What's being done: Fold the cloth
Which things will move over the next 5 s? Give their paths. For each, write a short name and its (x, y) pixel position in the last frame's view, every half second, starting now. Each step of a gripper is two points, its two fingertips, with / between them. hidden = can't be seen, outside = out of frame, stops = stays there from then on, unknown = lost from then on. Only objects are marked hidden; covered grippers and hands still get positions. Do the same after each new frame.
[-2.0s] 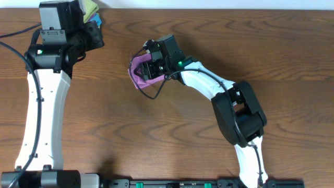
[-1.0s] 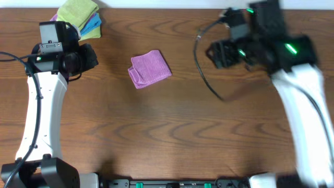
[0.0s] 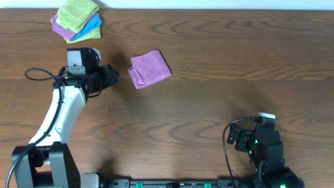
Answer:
purple cloth: (149, 69) (149, 69) (149, 69) (155, 67) (155, 57) (151, 52) (150, 57) stops
robot's left gripper: (107, 79)/(119, 74) (121, 84)/(132, 76) (129, 80)/(141, 70) (144, 78)/(146, 76) (148, 55)/(148, 55) (143, 53)/(144, 53) (127, 70)/(138, 66) (130, 71)/(141, 65) (133, 75)/(142, 67) (133, 72)/(141, 64) (140, 68)/(143, 63)

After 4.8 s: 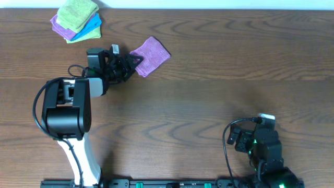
purple cloth: (150, 56) (153, 57) (146, 32) (125, 10) (92, 2) (82, 1) (75, 2) (81, 6) (74, 10) stops
robot's left gripper: (136, 68)/(143, 60) (145, 67)/(146, 67) (148, 49)/(148, 49) outside outside outside outside (78, 9)/(78, 9) (65, 16)/(66, 15) (57, 26)/(67, 11) (37, 34)/(46, 16)

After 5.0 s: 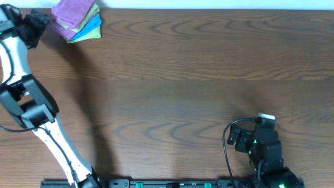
robot's left gripper: (37, 34)/(46, 16) (30, 36)/(44, 18) (68, 44)/(89, 39) (51, 125)/(87, 119) (57, 142)/(92, 134) (54, 132)/(91, 128) (69, 114)/(102, 115) (83, 115)/(111, 118) (82, 118)/(109, 119) (79, 118)/(105, 115) (79, 118)/(105, 115)

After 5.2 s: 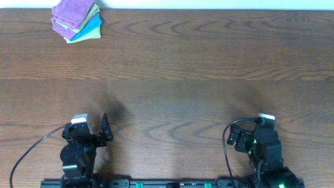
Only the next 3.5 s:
robot's right gripper: (232, 124)/(259, 130) (235, 125)/(262, 129) (245, 124)/(274, 126) (246, 122)/(276, 122) (241, 122)/(271, 121) stops

